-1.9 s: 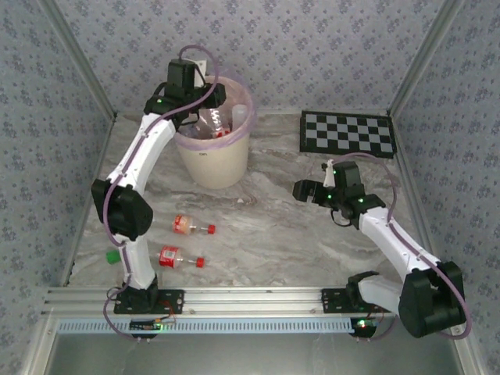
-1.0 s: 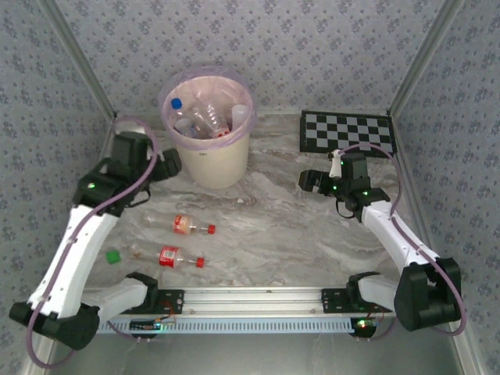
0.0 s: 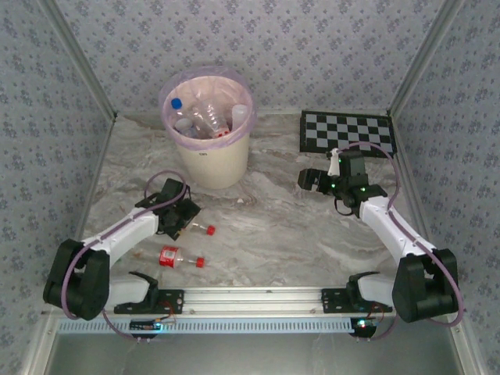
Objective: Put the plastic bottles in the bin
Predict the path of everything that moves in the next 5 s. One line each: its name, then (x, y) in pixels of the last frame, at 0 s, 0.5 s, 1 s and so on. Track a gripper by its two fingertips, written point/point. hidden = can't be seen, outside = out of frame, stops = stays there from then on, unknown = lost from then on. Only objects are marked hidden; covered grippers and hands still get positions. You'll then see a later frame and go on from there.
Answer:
clear bottle with orange-red label: (177, 223) (181, 196) (205, 141) (246, 150) (269, 140) (297, 112) (316, 108) (315, 104) (273, 98) (273, 94) (270, 94)
cream bin with purple liner: (211, 130) (211, 130) (211, 130) (211, 130) (211, 130) (211, 130) (211, 130) (215, 129) (241, 132) (254, 139) (259, 141)
robot's left gripper: (180, 229)/(194, 212) (161, 200)/(172, 190) (200, 154)/(214, 156) (246, 162)/(255, 170) (252, 160)/(261, 169) (189, 126)/(214, 128) (158, 125)/(170, 118) (171, 124)/(174, 122) (201, 129)/(204, 129) (212, 137)/(216, 137) (217, 138)/(222, 139)
robot's right gripper: (302, 177)/(325, 181) (301, 174)/(324, 178) (286, 134)/(303, 130) (256, 130)/(270, 118) (255, 132)/(265, 125) (285, 102)/(298, 93) (314, 99)/(329, 91) (312, 94)/(326, 87) (270, 88)/(283, 79) (265, 84)/(279, 75) (267, 81)/(280, 75)

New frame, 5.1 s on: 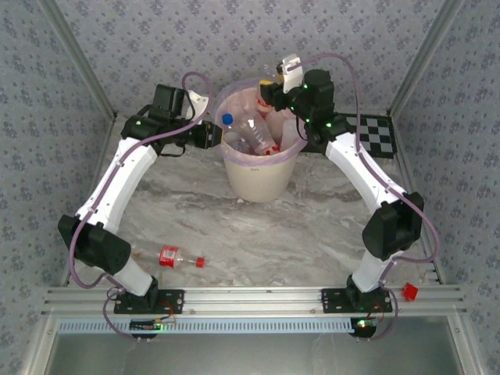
clear bottle with orange-red label: (269, 94) (270, 104) (270, 112) (263, 113) (258, 113) (255, 120) stops
clear bottle with red label: (166, 255) (166, 255) (166, 255) (166, 255) (166, 255) (166, 255) (166, 255) (168, 249) (175, 235) (179, 200) (194, 163)
robot's left gripper: (217, 137)/(222, 138) (217, 137)/(223, 138) (217, 136)/(223, 137) (212, 139)/(228, 142) (196, 139)/(222, 143) (163, 197)/(192, 191) (158, 244)/(187, 231) (169, 262)/(191, 244) (183, 256)/(197, 243) (187, 230)/(201, 220) (195, 173)/(212, 178)
robot's right gripper: (263, 83)/(276, 77) (260, 103)/(271, 99) (269, 139)/(275, 137) (282, 109)/(298, 104) (285, 94)/(296, 93) (282, 102)/(296, 100) (309, 115)/(333, 114) (340, 141)/(361, 149) (344, 147)/(364, 156) (346, 149)/(365, 159) (297, 114)/(315, 106)

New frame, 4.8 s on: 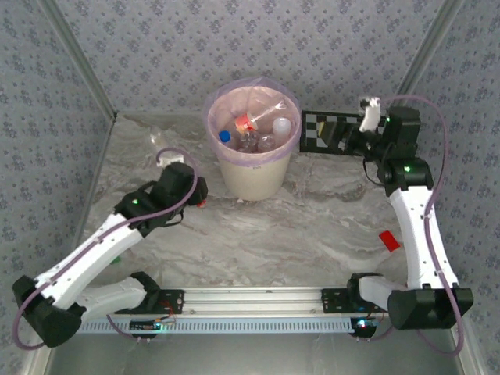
clear bottle with red label: (176, 166) (221, 158) (241, 162) (257, 146) (290, 101) (265, 115) (254, 121) (246, 127) (243, 130) (239, 125) (242, 119)
robot's left gripper: (183, 187)/(200, 184) (215, 179)/(229, 192) (230, 184)/(241, 199) (222, 166)/(245, 191) (173, 143)/(203, 141) (186, 139)/(209, 128) (192, 131)/(214, 120) (191, 125)/(213, 115) stops
robot's right gripper: (322, 126)/(340, 127) (266, 109)/(282, 96) (237, 126)/(253, 120) (254, 112)/(263, 110) (323, 71)/(333, 74) (279, 97)/(291, 95) (266, 114)/(285, 110) (287, 108)/(309, 102) (265, 128)/(277, 124) (259, 131)/(271, 126) (253, 126)/(271, 116)

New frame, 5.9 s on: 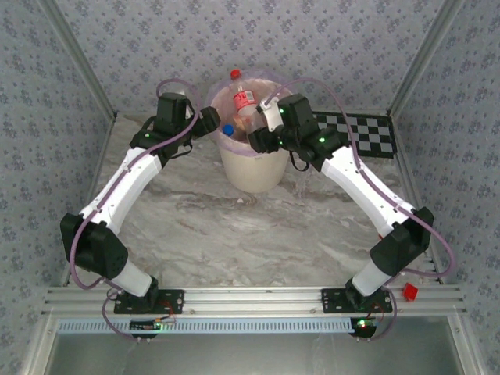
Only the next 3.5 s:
robot's left gripper: (191, 127)/(213, 117) (187, 113)/(211, 103) (195, 100)/(221, 93) (190, 101)/(219, 99) (133, 167)/(163, 162) (143, 186)/(171, 183) stops
robot's right gripper: (252, 137)/(267, 129) (271, 117)/(294, 108) (296, 126)/(319, 122) (318, 133)/(348, 135) (332, 172)/(361, 176) (336, 175)/(364, 178) stops

